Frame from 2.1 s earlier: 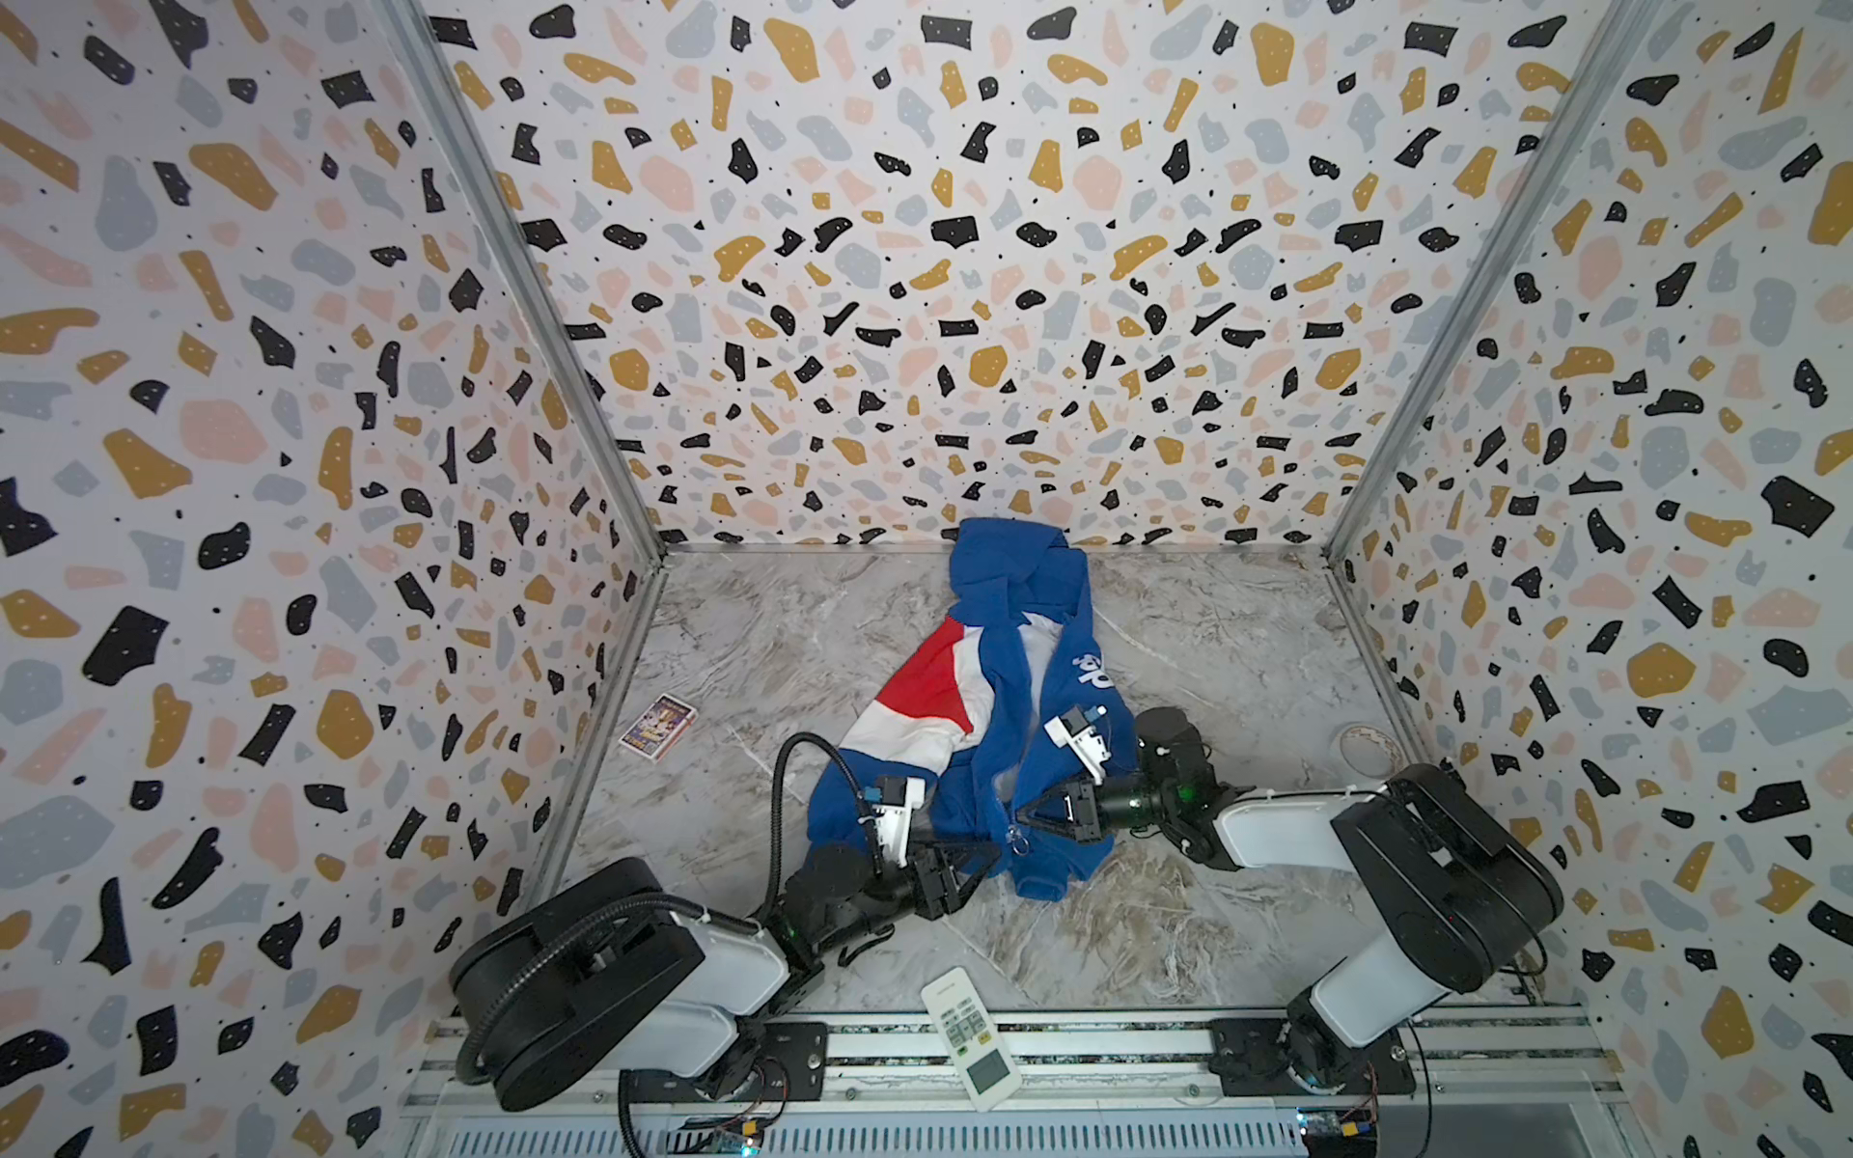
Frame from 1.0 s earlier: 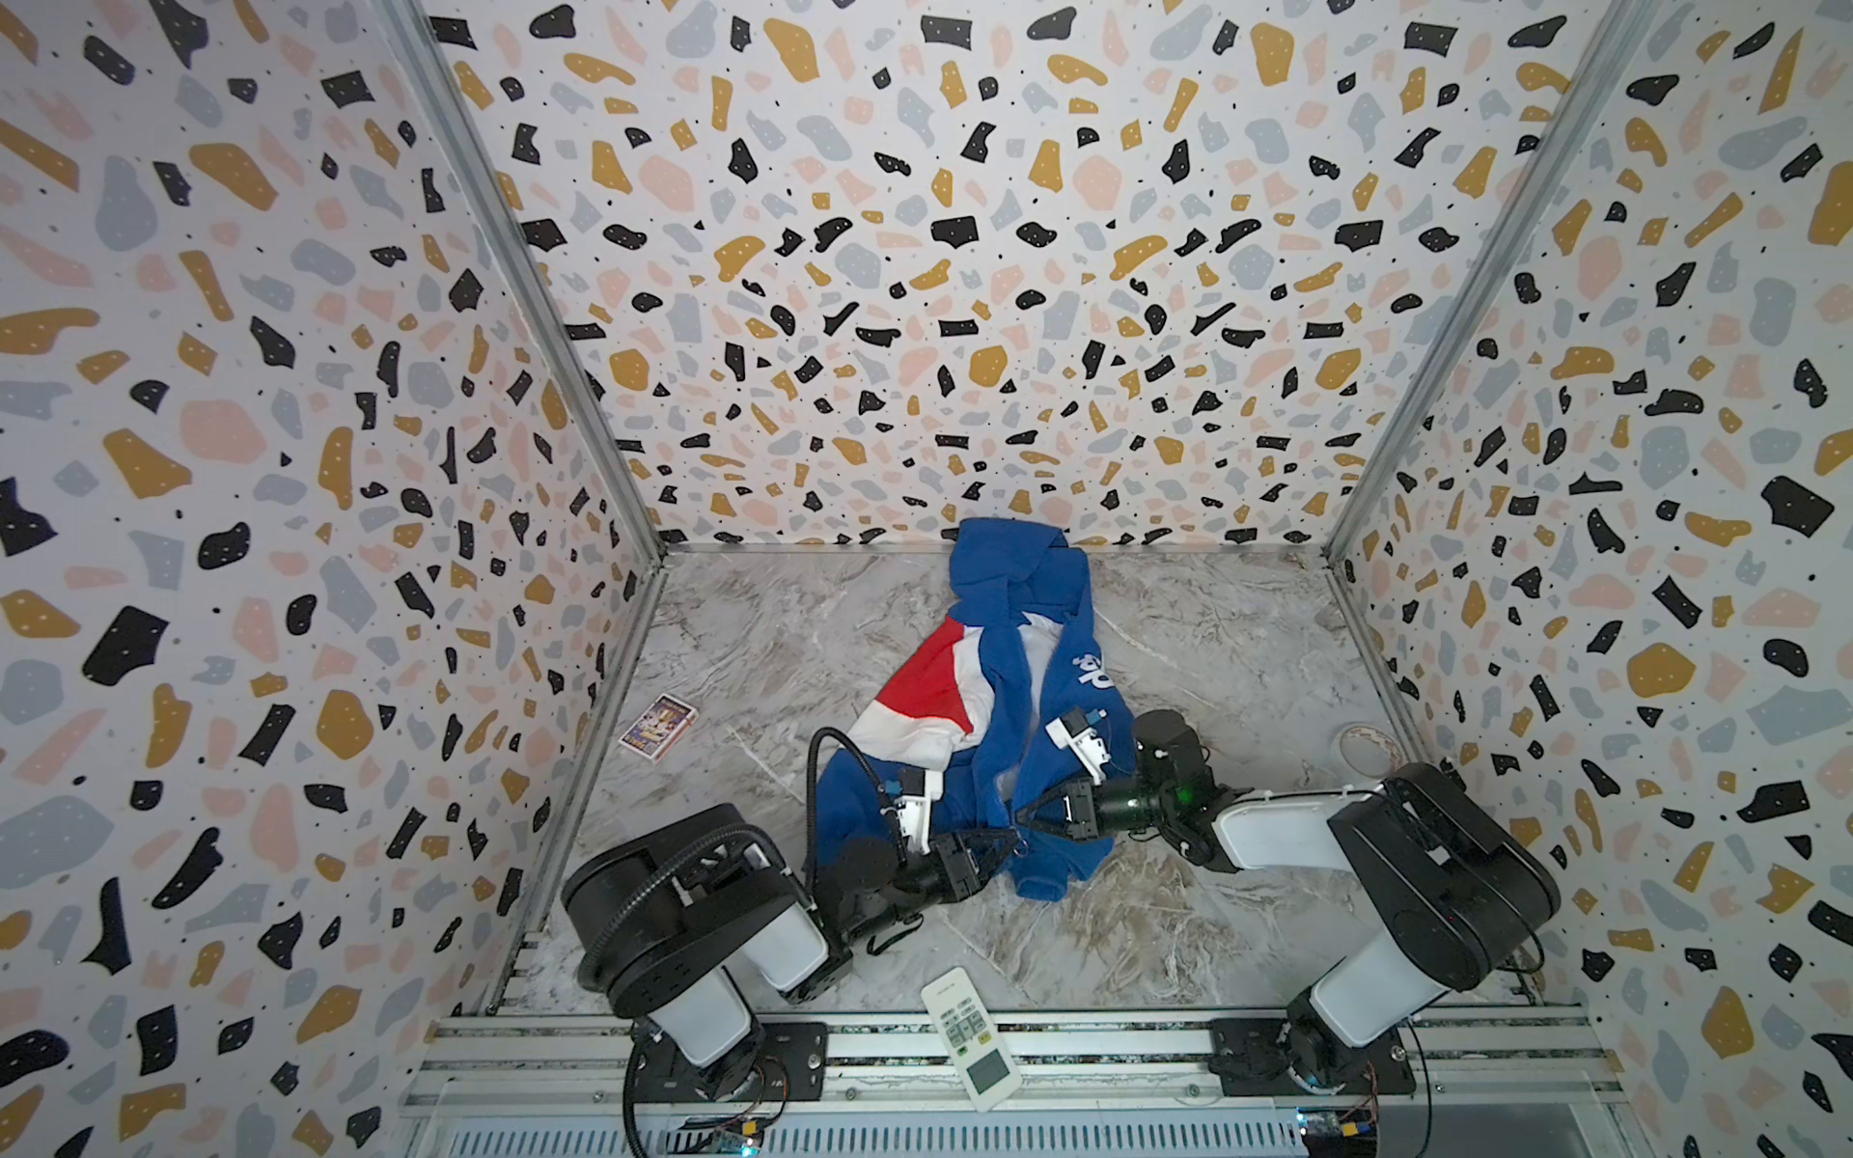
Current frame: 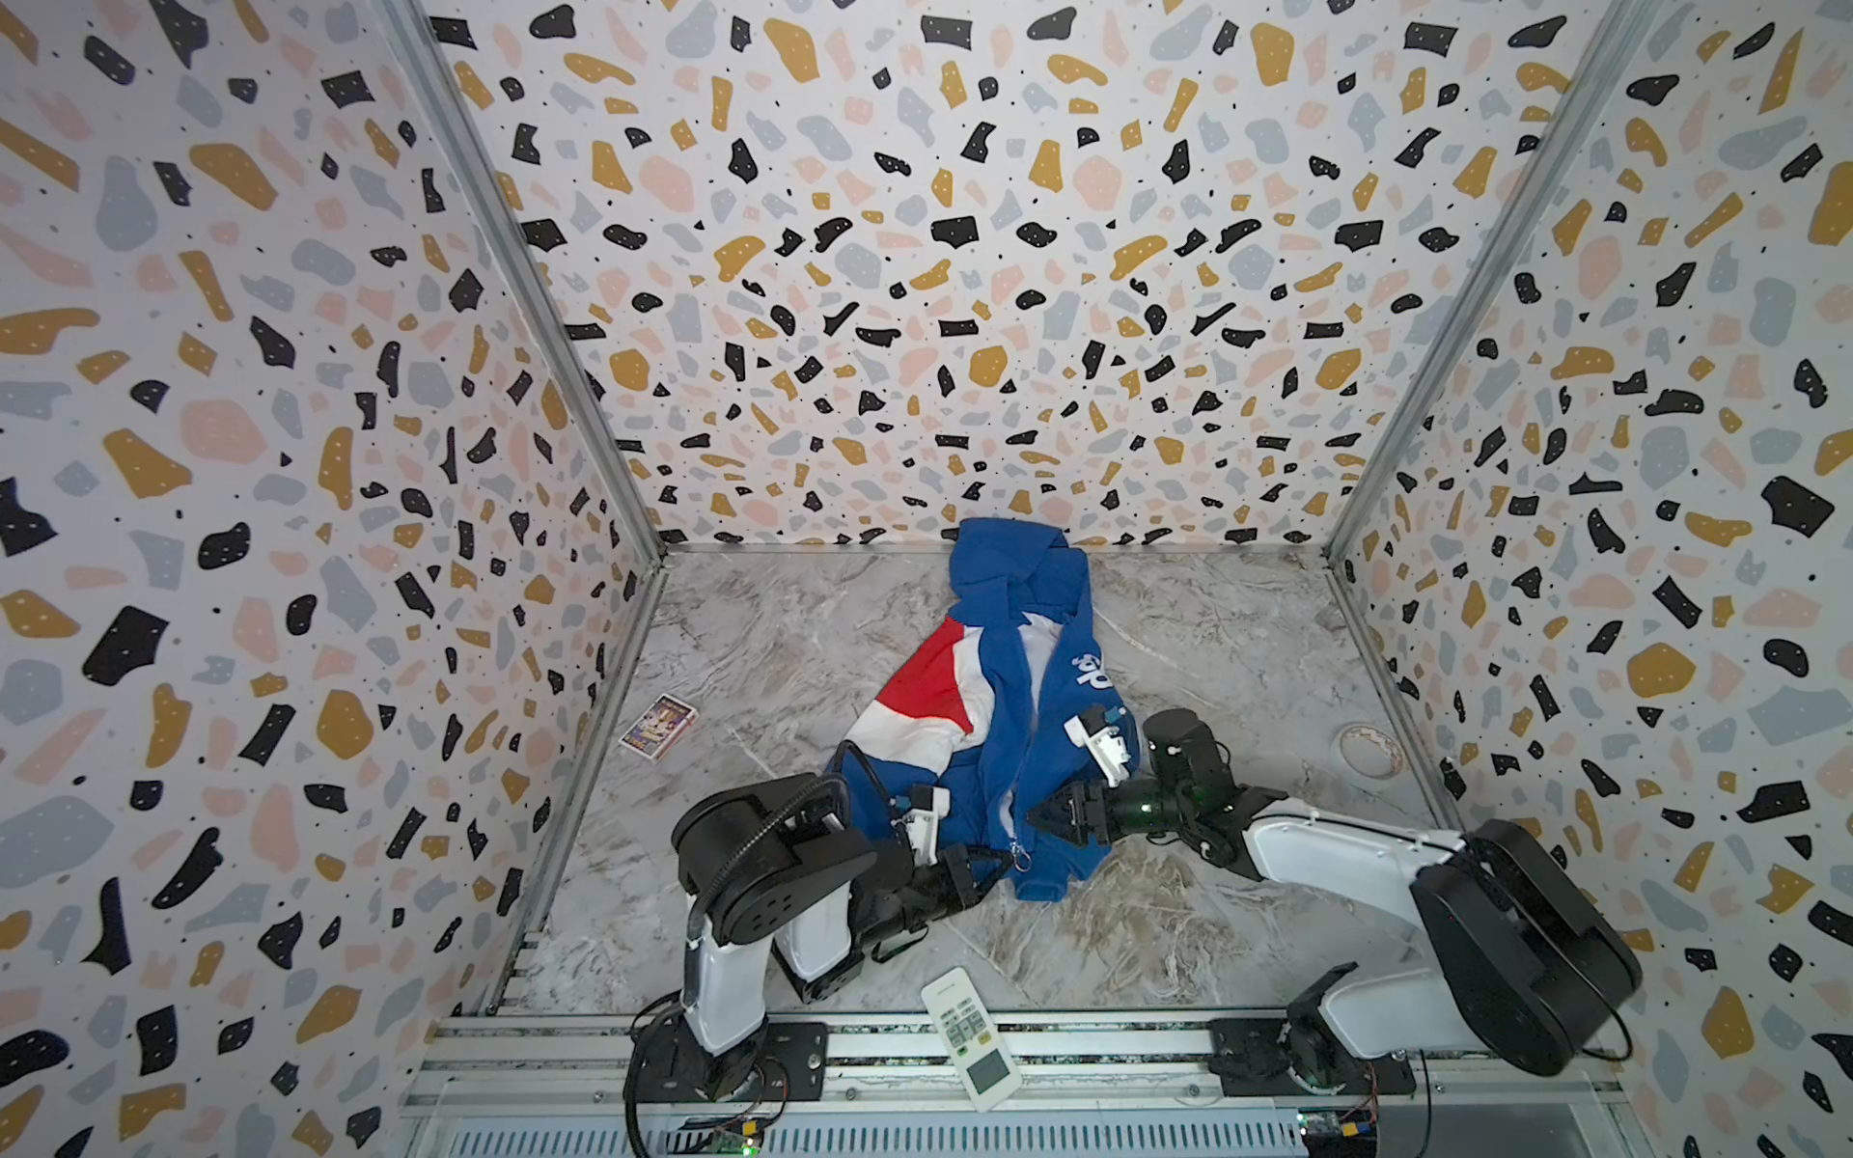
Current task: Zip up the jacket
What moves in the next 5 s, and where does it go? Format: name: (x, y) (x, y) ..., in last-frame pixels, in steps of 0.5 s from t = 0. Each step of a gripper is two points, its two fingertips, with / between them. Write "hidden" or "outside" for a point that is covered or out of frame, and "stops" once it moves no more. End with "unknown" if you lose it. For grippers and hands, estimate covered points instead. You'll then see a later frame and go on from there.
right gripper: (1031, 805)/(1034, 822) (1020, 890)/(1017, 910) (1037, 857)/(1031, 877) (1034, 854)/(1028, 871) (1031, 856)/(1025, 871) (1030, 857)/(1024, 871) (1028, 857)/(1022, 871) stops

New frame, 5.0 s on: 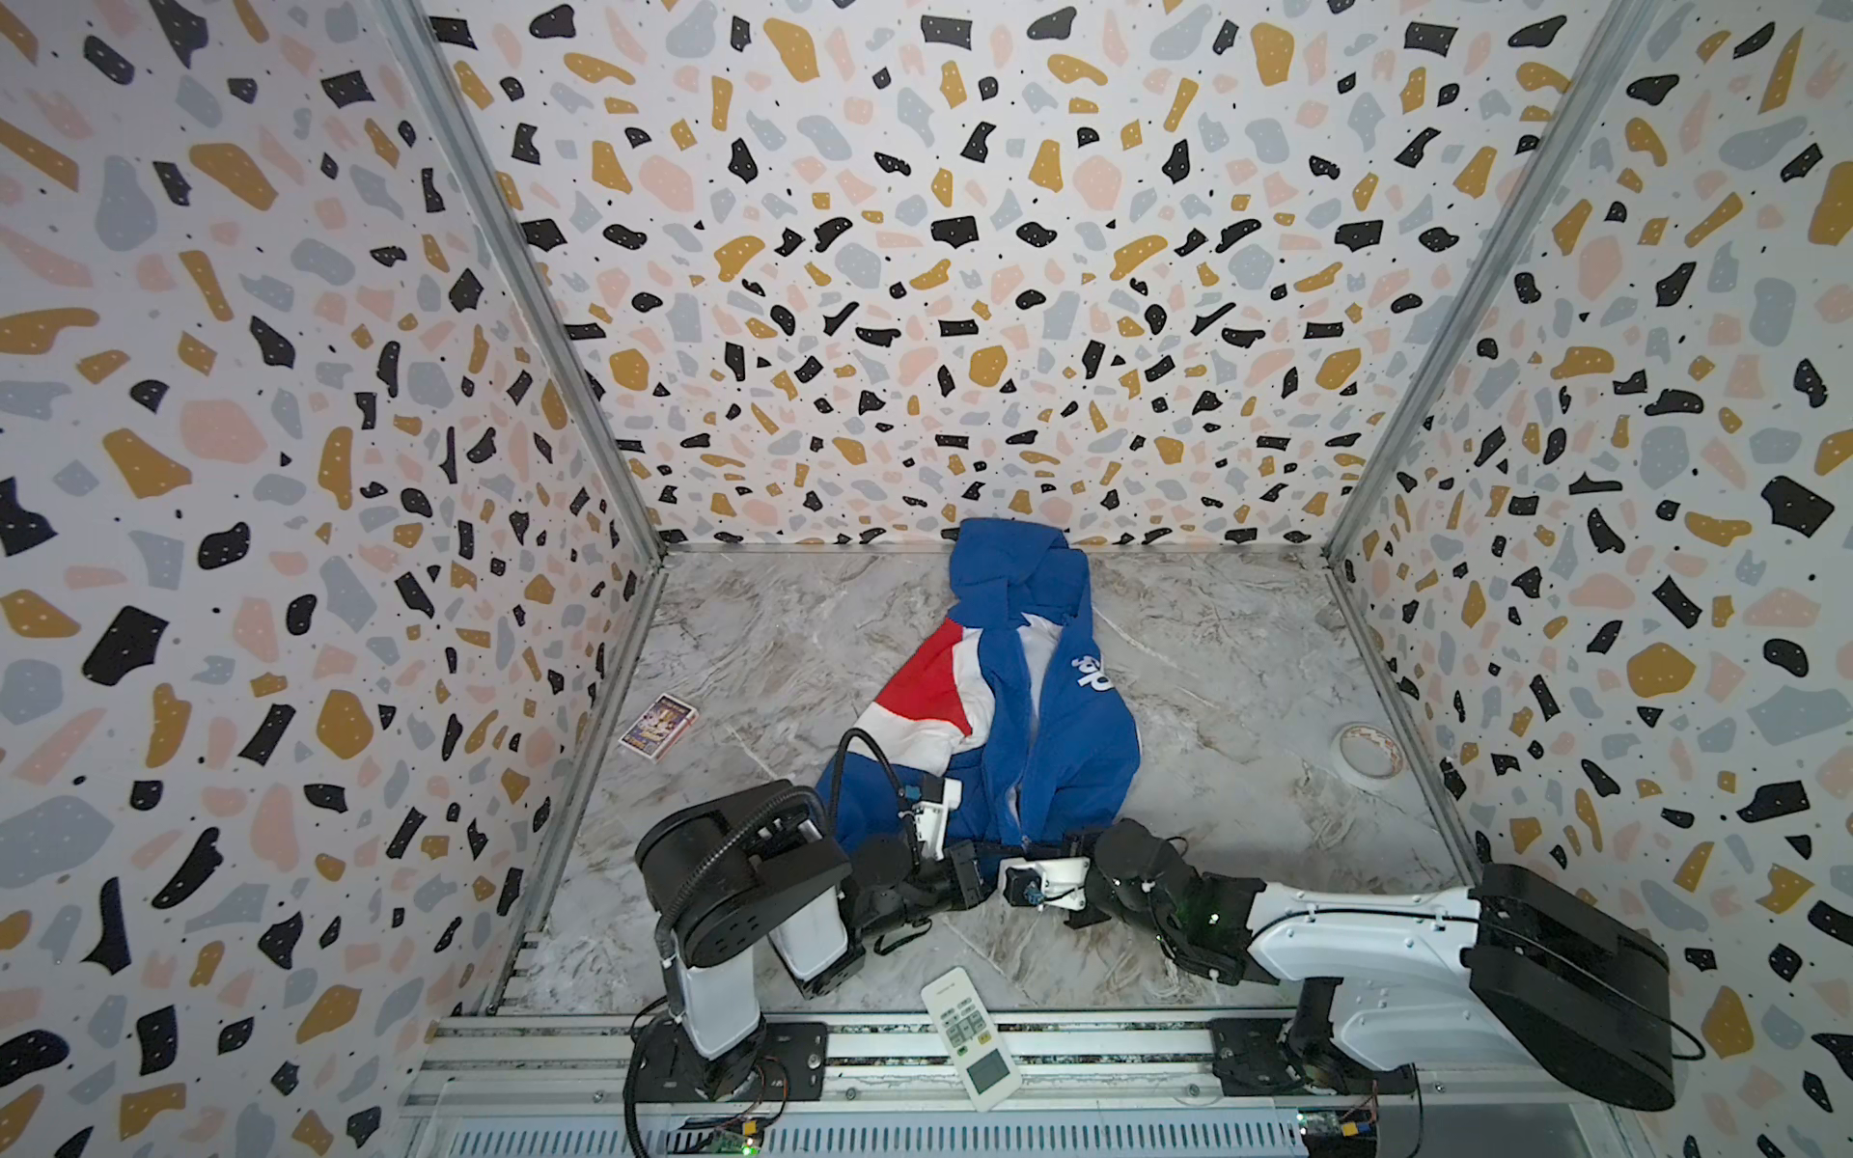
blue hooded jacket with red and white sleeves: (993, 724) (993, 724) (993, 727) (984, 735) (979, 744) (986, 749) (979, 744) (979, 744) (979, 744) (987, 741) (987, 683)
left gripper: (1005, 860)/(999, 877) (1005, 861)/(999, 878) (1007, 866)/(999, 883) (1019, 877)/(1005, 895) (1010, 895)/(999, 909) (975, 894)/(966, 912) (957, 878)/(950, 902) (949, 806)/(949, 843) (932, 727)/(929, 758) (941, 718)/(935, 741) (877, 637)/(874, 657)
right gripper: (1016, 848)/(1013, 863) (1011, 839)/(1009, 853) (1002, 819)/(999, 834) (984, 761)/(984, 776) (1002, 692)/(1002, 706) (1016, 622)/(1013, 634) (1052, 615)/(1051, 631) (1138, 651)/(1144, 673) (1080, 692)/(1086, 706) (1068, 701)/(1074, 715) (1106, 593)/(1109, 614)

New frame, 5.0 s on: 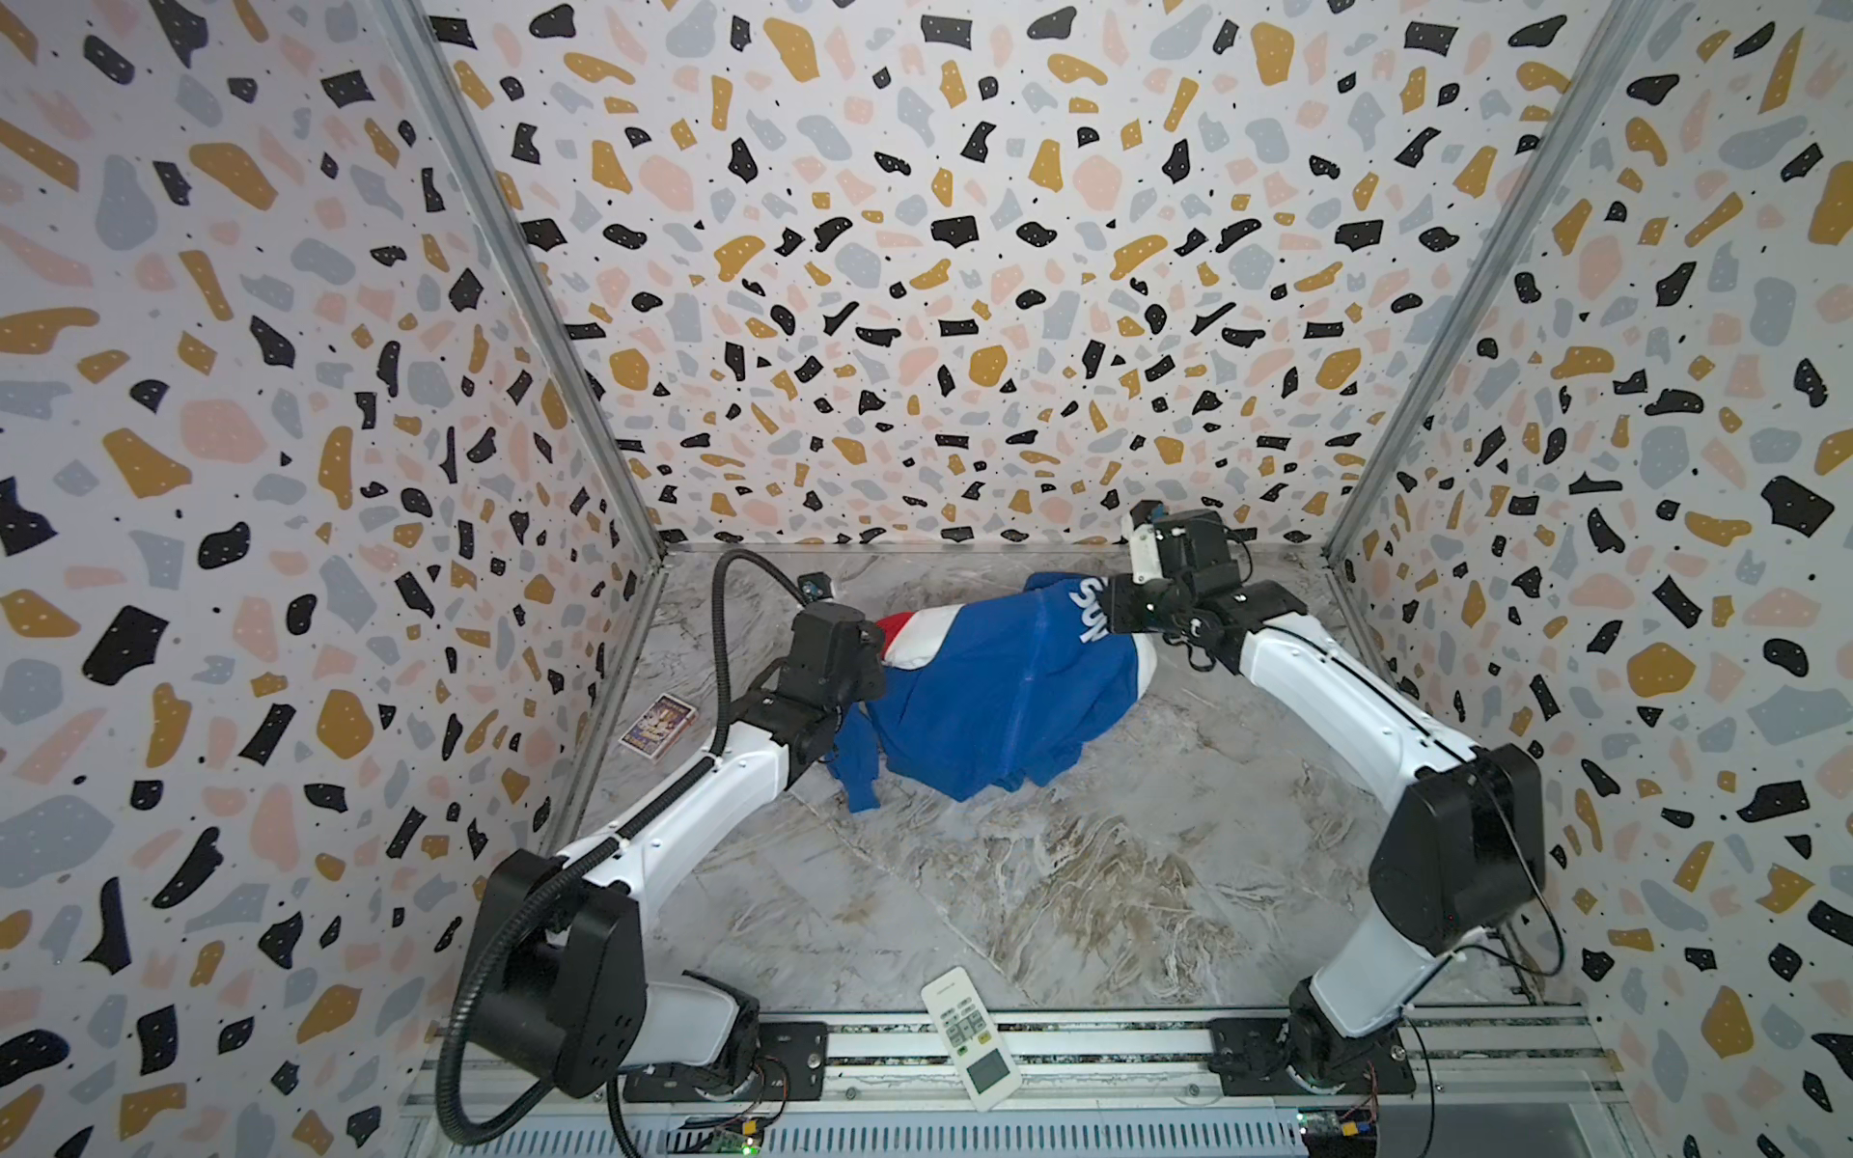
blue hooded jacket with red and white sleeves: (987, 683) (932, 698) (937, 698) (963, 702) (996, 703) (997, 713) (1002, 715) (1003, 714) (951, 710) (931, 709) (909, 707)
left gripper: (877, 637)/(874, 657) (859, 652)/(857, 674) (856, 668)/(857, 698) (853, 681)/(855, 714) (875, 710)/(876, 742) (947, 756)/(942, 779) (950, 741)/(944, 761) (934, 709)/(928, 729) (853, 676)/(848, 696) (853, 689)/(847, 709) (859, 714)/(851, 732)
right gripper: (1106, 593)/(1109, 614) (1083, 702)/(1084, 724) (1065, 713)/(1071, 731) (1092, 689)/(1096, 706) (1123, 690)/(1126, 707) (1114, 741)/(1117, 758) (1127, 755)/(1130, 772) (1141, 762)/(1146, 781) (1143, 749)/(1157, 776) (1093, 752)/(1105, 773) (958, 693)/(967, 710)

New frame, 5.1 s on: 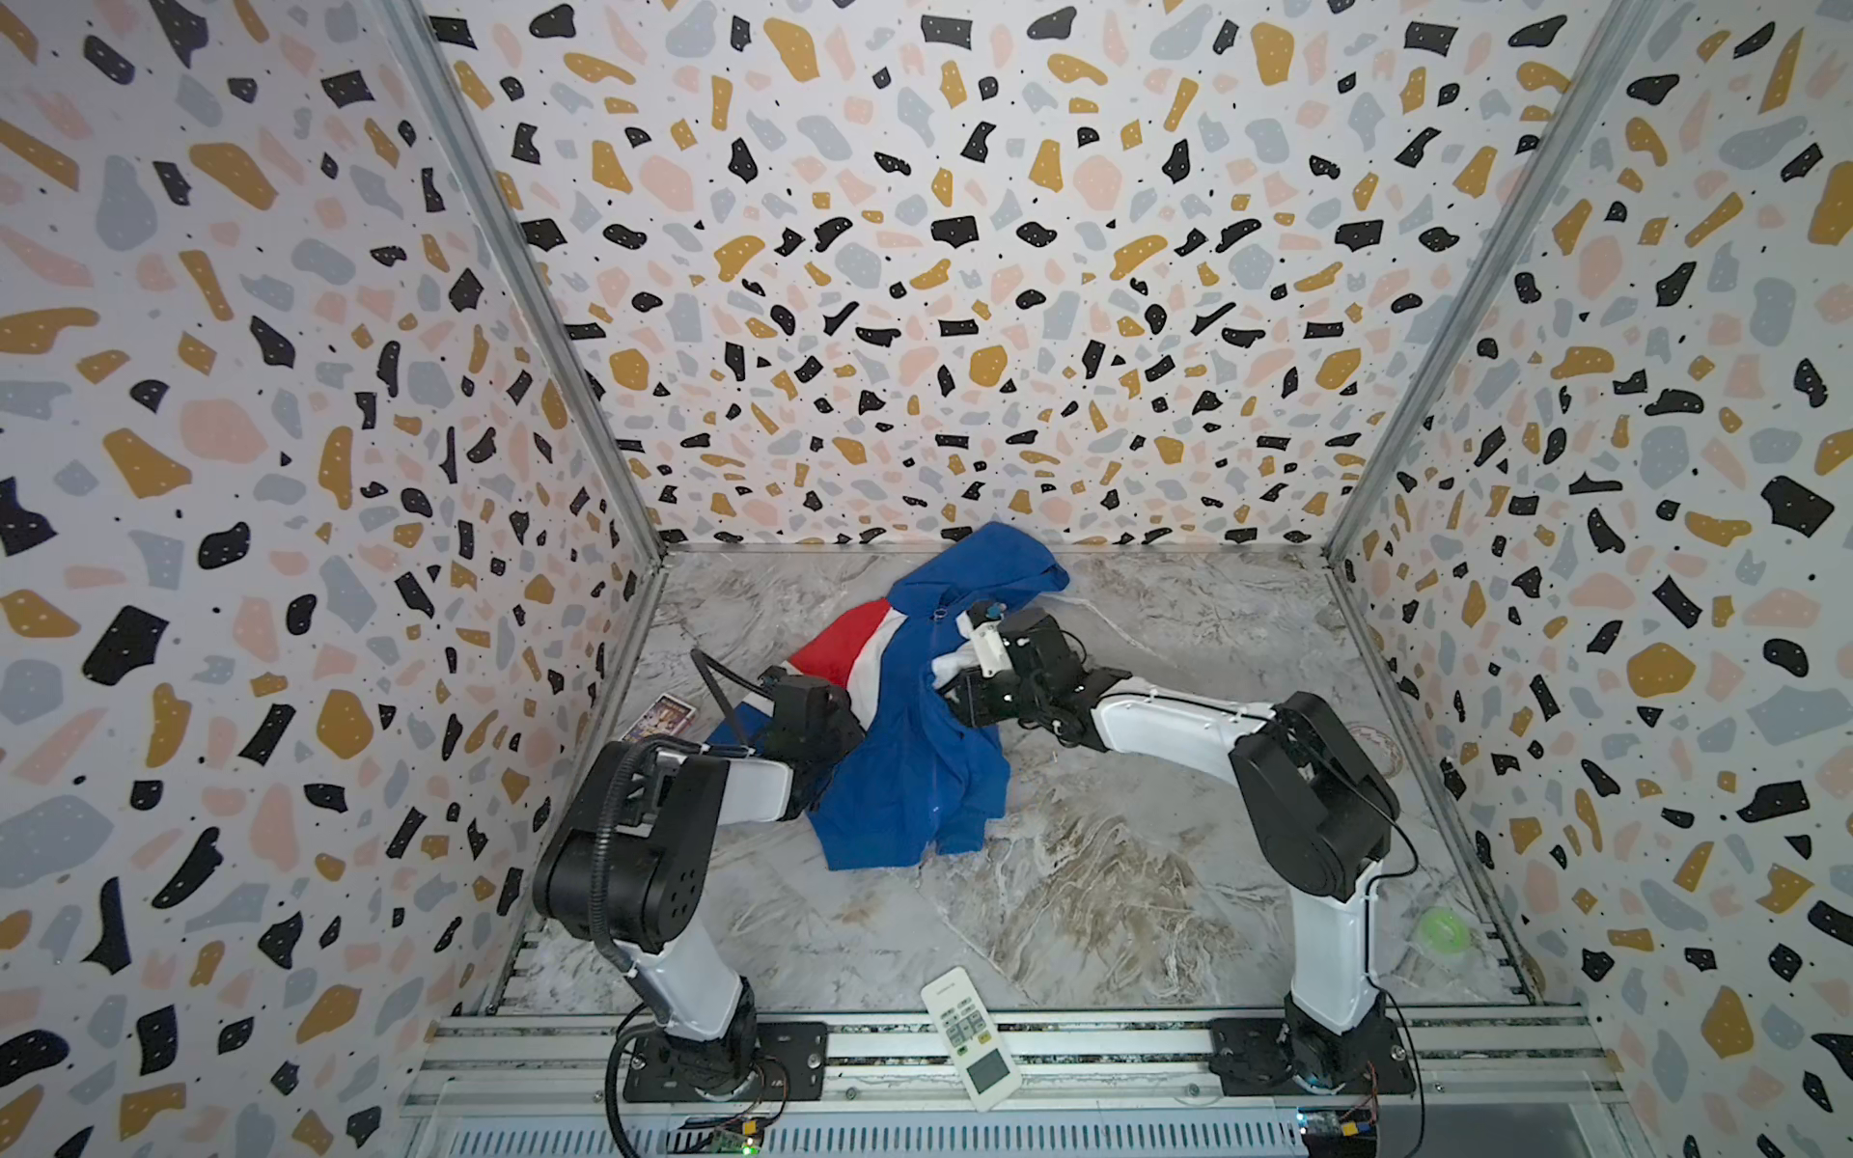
blue hooded jacket with red and white sleeves: (906, 706) (906, 714) (918, 718) (921, 721) (921, 721) (925, 721) (945, 724) (989, 728) (991, 709) stops
left gripper: (860, 718)/(851, 735) (862, 730)/(853, 747) (866, 735)/(857, 753) (866, 735)/(857, 753) (866, 735)/(857, 753) (866, 735)/(857, 753) (869, 735)/(860, 753) (867, 715)/(859, 734) (855, 679)/(850, 701) (846, 712)/(844, 742) (856, 776)/(859, 807)
right gripper: (938, 683)/(947, 701) (926, 759)/(936, 774) (947, 802)/(959, 819) (1016, 795)/(1032, 830) (1002, 833)/(1010, 857) (1014, 806)/(1022, 824) (1130, 742)/(1133, 760) (1205, 683)/(1208, 700) (1174, 644)/(1179, 663) (1083, 744)/(1096, 771) (1016, 766)/(1024, 787)

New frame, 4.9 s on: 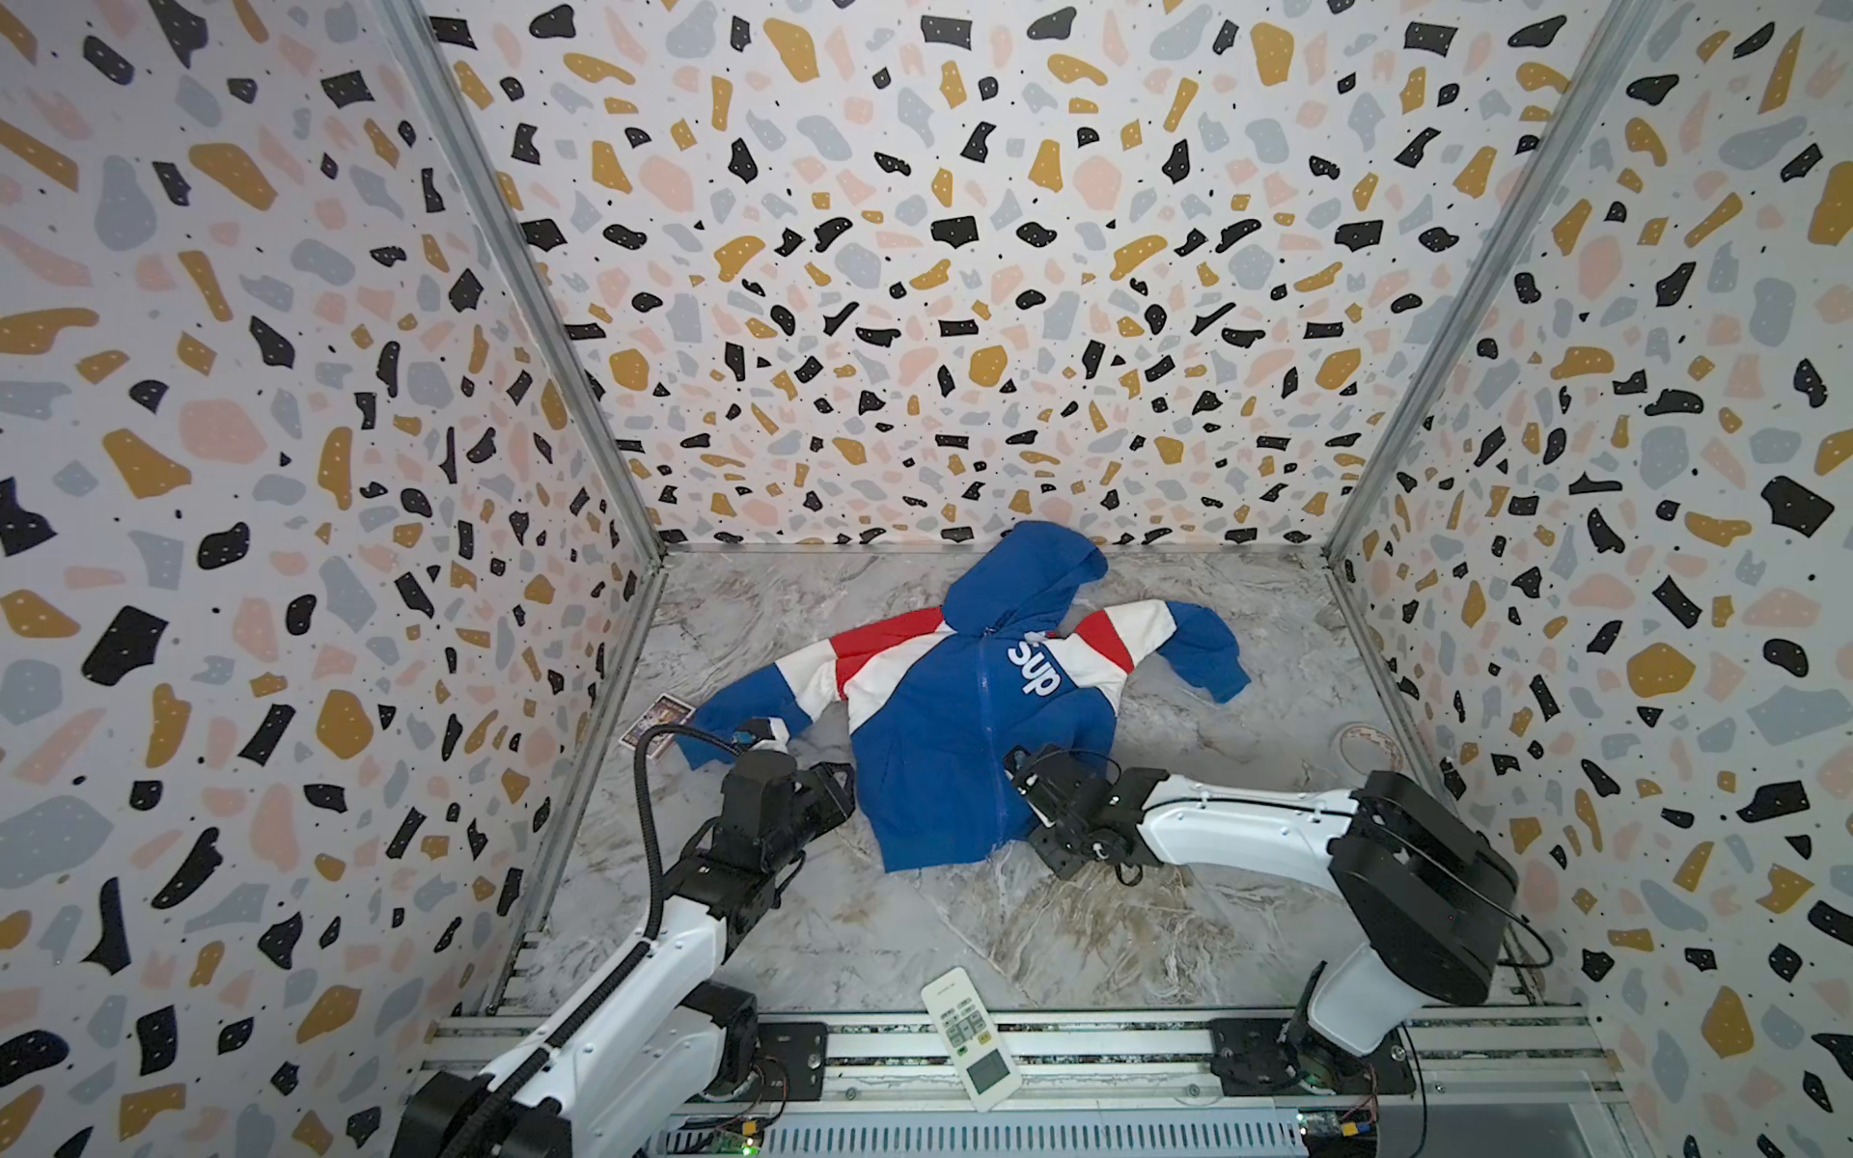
blue hooded jacket with red and white sleeves: (979, 709) (979, 709) (979, 709) (979, 709) (979, 709) (981, 709) (990, 715) (990, 729) (990, 743) stops
left gripper: (848, 770)/(851, 802) (887, 800)/(890, 825) (904, 806)/(907, 829) (906, 805)/(909, 828) (906, 805)/(909, 828) (904, 810)/(906, 833) (903, 821)/(906, 845) (895, 806)/(898, 836) (887, 789)/(889, 826) (886, 731)/(889, 766) (829, 713)/(848, 753)
right gripper: (1013, 767)/(1022, 787) (1025, 763)/(1034, 783) (1055, 761)/(1064, 782) (1040, 761)/(1049, 782) (1047, 751)/(1055, 771) (1091, 747)/(1097, 770) (1183, 790)/(1187, 816) (1155, 714)/(1160, 737) (1117, 628)/(1126, 649) (1136, 693)/(1140, 716) (1178, 692)/(1189, 729)

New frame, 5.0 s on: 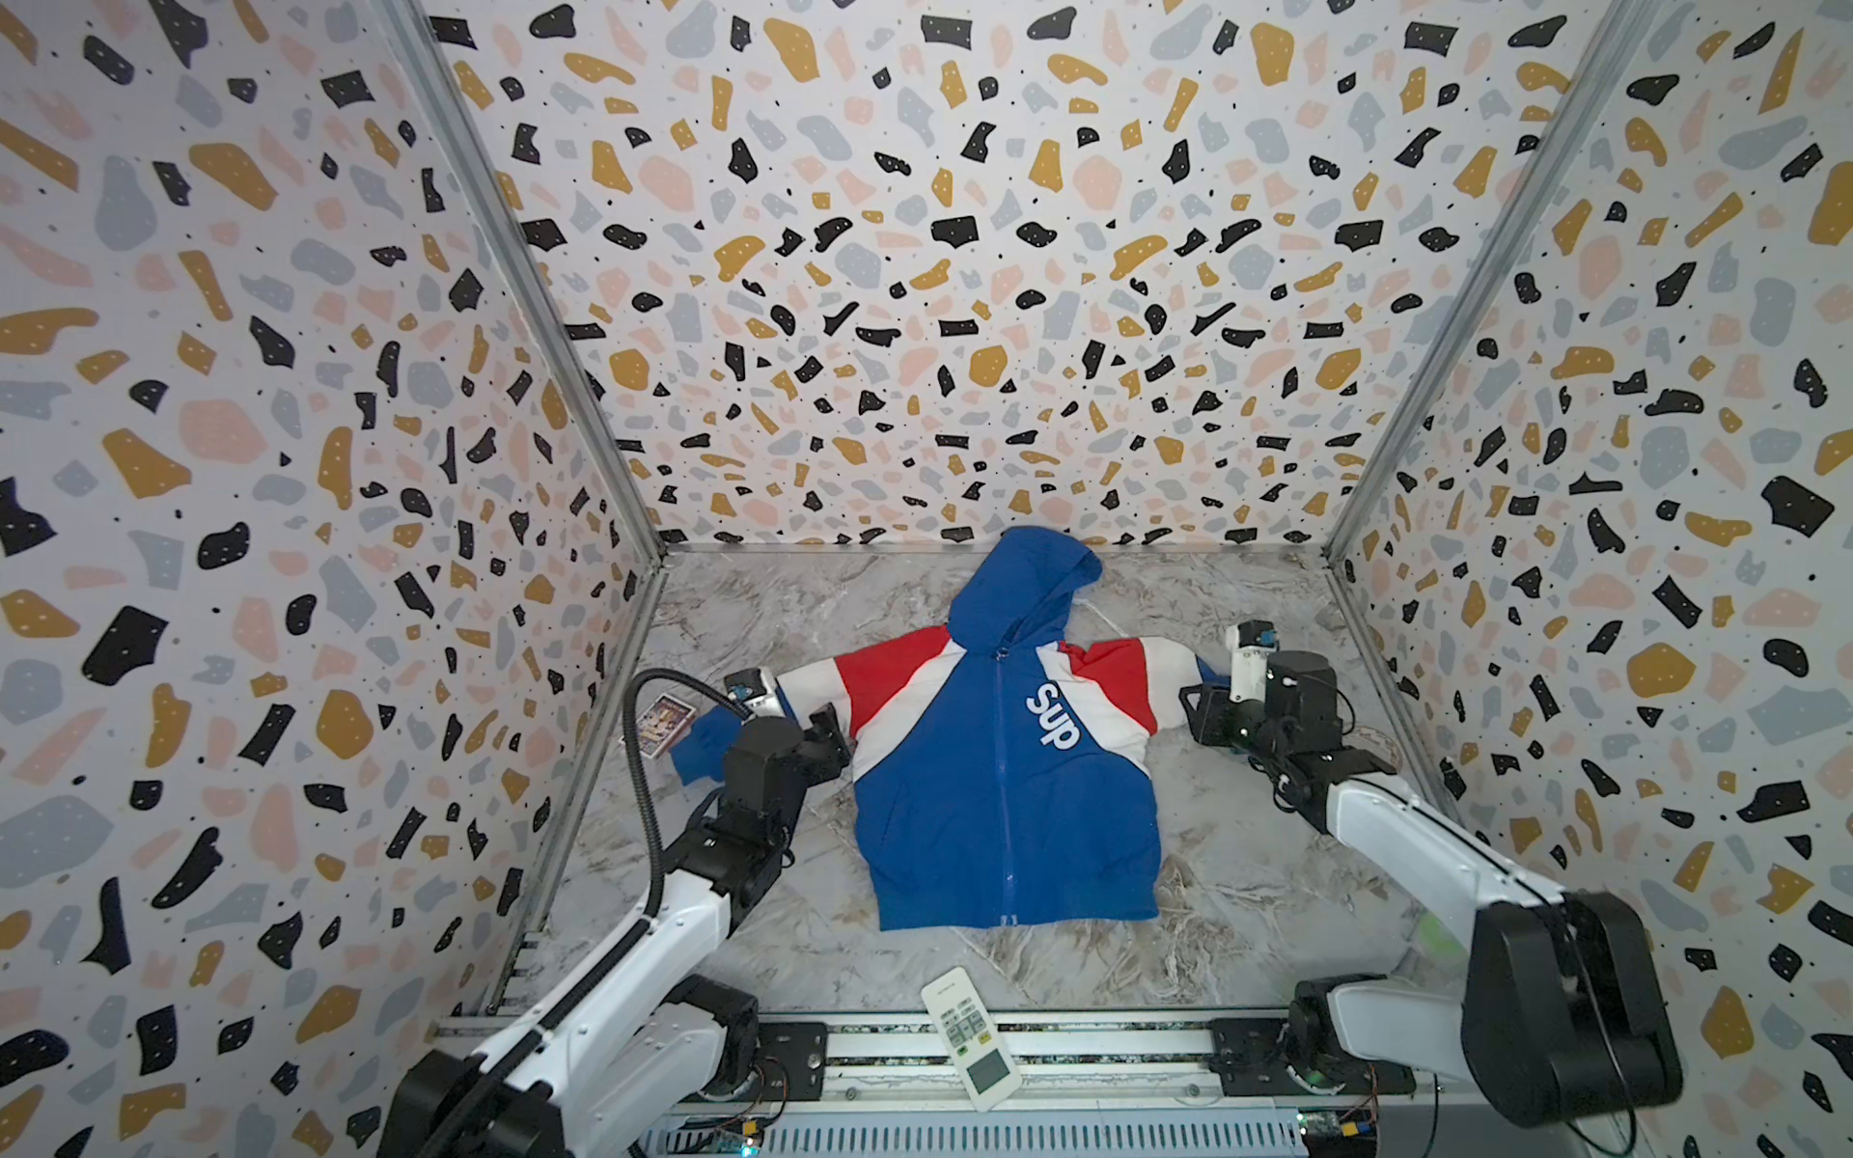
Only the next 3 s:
left gripper: (825, 712)/(845, 753) (706, 764)/(767, 750) (739, 733)/(802, 727) (744, 722)/(809, 718) (729, 723)/(797, 718) stops
right gripper: (1181, 692)/(1193, 730) (1201, 750)/(1248, 747) (1201, 731)/(1252, 728) (1201, 724)/(1254, 721) (1201, 724)/(1254, 721) (1214, 733)/(1267, 731) (1219, 724)/(1274, 721)

